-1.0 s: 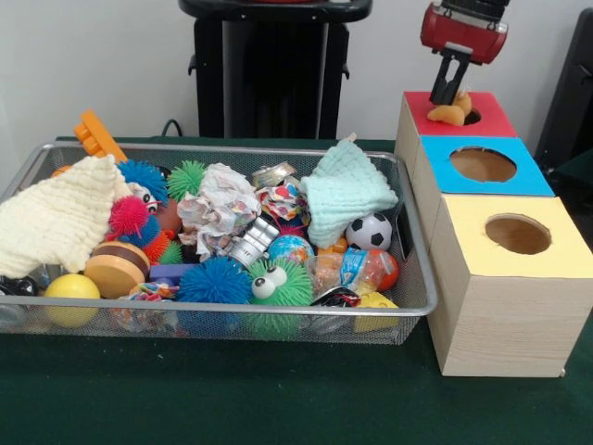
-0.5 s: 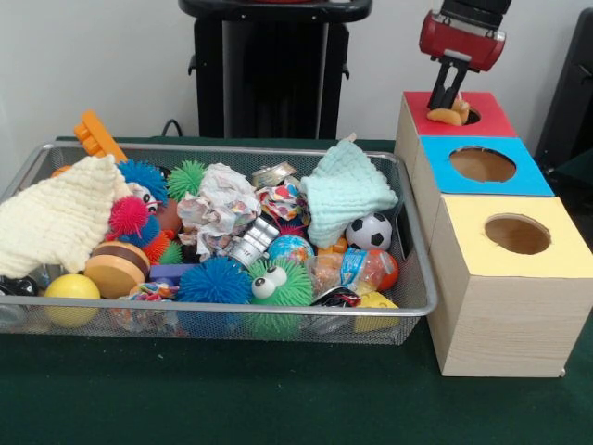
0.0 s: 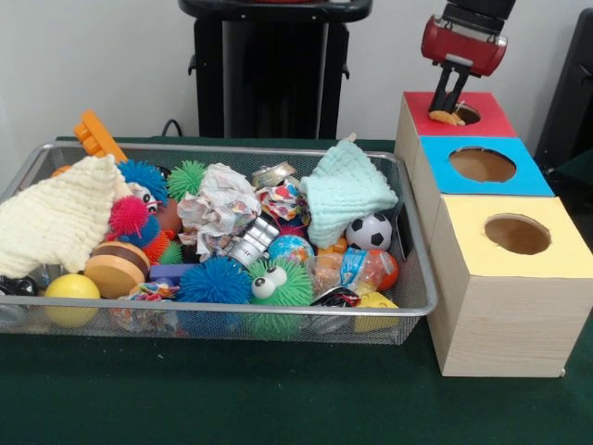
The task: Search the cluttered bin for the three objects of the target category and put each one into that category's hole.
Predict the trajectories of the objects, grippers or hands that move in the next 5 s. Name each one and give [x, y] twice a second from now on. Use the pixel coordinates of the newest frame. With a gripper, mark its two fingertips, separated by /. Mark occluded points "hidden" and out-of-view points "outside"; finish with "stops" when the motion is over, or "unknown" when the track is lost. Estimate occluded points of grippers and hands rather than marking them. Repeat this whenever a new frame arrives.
gripper: [434, 113]/[434, 113] [439, 108]/[439, 108] [449, 65]/[449, 65] [471, 30]/[471, 30] [428, 30]/[428, 30] [307, 70]/[307, 70] [261, 104]/[261, 104] [237, 131]/[237, 131] [183, 153]/[183, 153] [154, 166]/[154, 166] [163, 173]/[163, 173]

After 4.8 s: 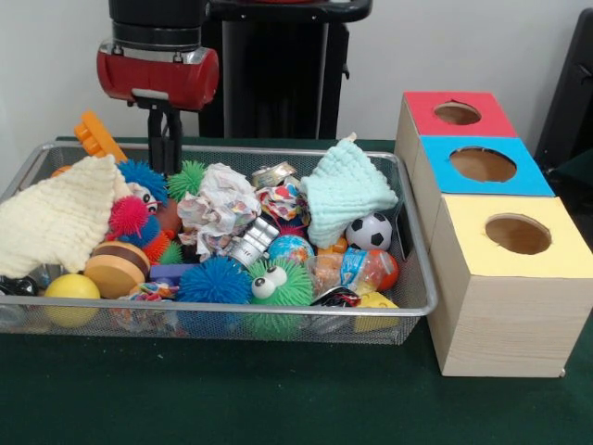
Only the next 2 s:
gripper: [158, 171]/[158, 171] [178, 175]/[178, 175] [193, 177]/[193, 177] [200, 179]/[200, 179] [178, 178]/[178, 178]

